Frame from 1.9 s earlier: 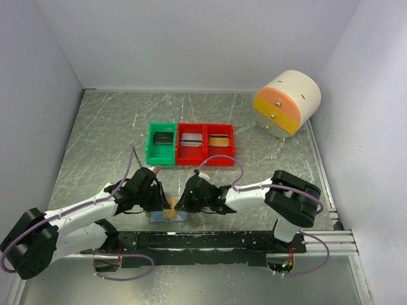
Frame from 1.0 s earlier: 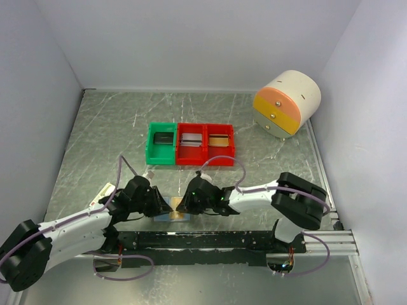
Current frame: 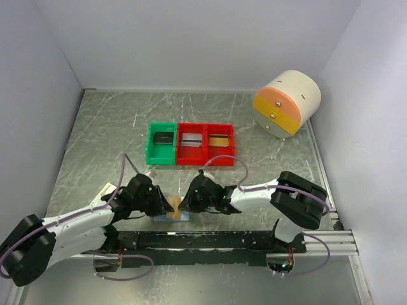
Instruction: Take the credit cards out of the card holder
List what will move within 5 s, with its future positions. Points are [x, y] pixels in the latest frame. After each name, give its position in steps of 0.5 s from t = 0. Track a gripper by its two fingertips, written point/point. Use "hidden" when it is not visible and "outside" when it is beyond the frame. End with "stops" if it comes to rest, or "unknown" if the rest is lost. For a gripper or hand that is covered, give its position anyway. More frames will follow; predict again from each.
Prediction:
gold credit card: [174, 207] [174, 207] [174, 206] [171, 204] [166, 197] [169, 188] [172, 180] [181, 179] stops
robot's left gripper: [170, 211]/[173, 210] [170, 210]/[173, 209] [170, 210]/[171, 209] [168, 206]/[168, 206] [161, 198]/[161, 198] [159, 191]/[159, 191] [166, 180]/[166, 180] [178, 181]/[178, 181] stops
robot's right gripper: [179, 207]/[182, 209] [179, 207]/[182, 209] [179, 207]/[182, 209] [181, 207]/[185, 208] [181, 199]/[186, 201] [181, 192]/[192, 194] [208, 169]/[217, 172] [193, 173]/[197, 172] [189, 177]/[189, 176] [185, 182]/[185, 182] [185, 182]/[185, 181]

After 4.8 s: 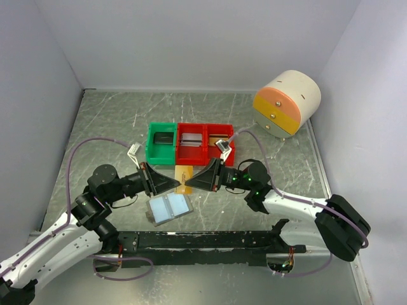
gold credit card: [184, 180] [184, 180] [189, 175] [195, 169] [194, 167] [183, 173] hidden [214, 141] hidden hidden hidden
robot's left gripper: [179, 182]/[179, 182] [180, 183]/[180, 183] [180, 183]/[180, 183] [166, 179]/[178, 179] [143, 170]/[163, 166] [108, 165]/[128, 157] [111, 171]/[130, 163] stops
robot's right gripper: [185, 182]/[185, 182] [184, 181]/[184, 181] [184, 180]/[184, 180] [187, 175]/[187, 175] [200, 165]/[201, 165] [185, 179]/[185, 179] [224, 149]/[225, 149] [228, 139]/[228, 138] [224, 138]/[225, 137] [217, 138]/[218, 137] [219, 138]/[219, 138]

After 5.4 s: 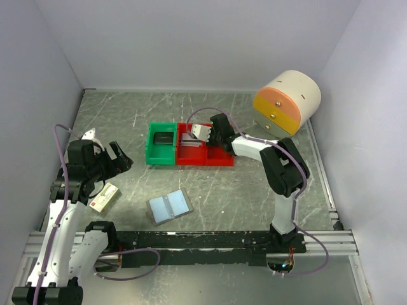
robot's left gripper: [112, 169]/[131, 161] [113, 169]/[132, 161] [114, 169]/[133, 161] [116, 170]/[135, 162] [122, 172]/[140, 165] [142, 187]/[156, 180] [154, 202]/[168, 197] [152, 220]/[165, 216] stops
robot's right gripper: [219, 137]/[219, 136] [219, 140]/[220, 135] [220, 143]/[222, 135] [212, 132]/[221, 124] [188, 177]/[196, 177] [176, 202]/[183, 202] [181, 202]/[188, 203] [180, 203]/[185, 204] [174, 207]/[177, 208] [174, 205]/[178, 205] [176, 201]/[182, 201]

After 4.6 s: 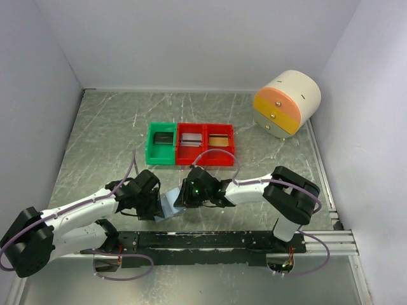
light blue card holder: [166, 206] [167, 205] [169, 206] [173, 206] [169, 207] [169, 207] [167, 207] [169, 205] [170, 203] [174, 203] [178, 203]
robot's left gripper: [154, 218]/[164, 216] [154, 218]/[163, 216] [156, 215]/[165, 214] [162, 213]/[171, 212] [161, 213]/[170, 212] [157, 213]/[168, 212] [151, 211]/[164, 209] [153, 213]/[160, 212] [155, 213]/[161, 212] [162, 210]/[171, 209] [167, 207]/[177, 206]
robot's right gripper: [174, 205]/[179, 206] [177, 201]/[182, 201] [184, 201]/[185, 201] [184, 205]/[192, 206] [184, 207]/[190, 208] [183, 205]/[189, 206] [181, 207]/[187, 208] [178, 208]/[182, 209] [176, 203]/[177, 203] [194, 204]/[195, 204] [195, 205]/[196, 205]

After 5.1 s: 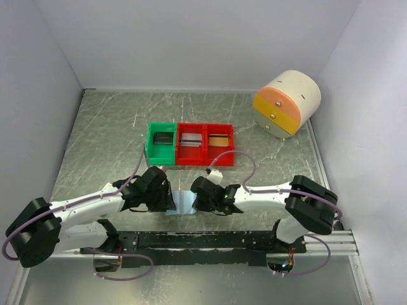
robot's left gripper: [166, 210]/[176, 208] [160, 209]/[172, 207] [164, 209]/[171, 208] [171, 209]/[179, 206] [172, 207]/[173, 207] [170, 203]/[170, 203] [160, 201]/[171, 199] [141, 186]/[161, 182] [113, 162]/[139, 156] [90, 151]/[114, 142] [83, 147]/[107, 136]
robot's right gripper: [194, 206]/[194, 206] [191, 206]/[192, 207] [191, 207]/[191, 207] [189, 207]/[189, 207] [189, 206]/[190, 207] [191, 200]/[192, 200] [201, 198]/[208, 199] [188, 187]/[198, 188] [194, 165]/[214, 164] [232, 128]/[257, 129] [236, 119]/[262, 118]

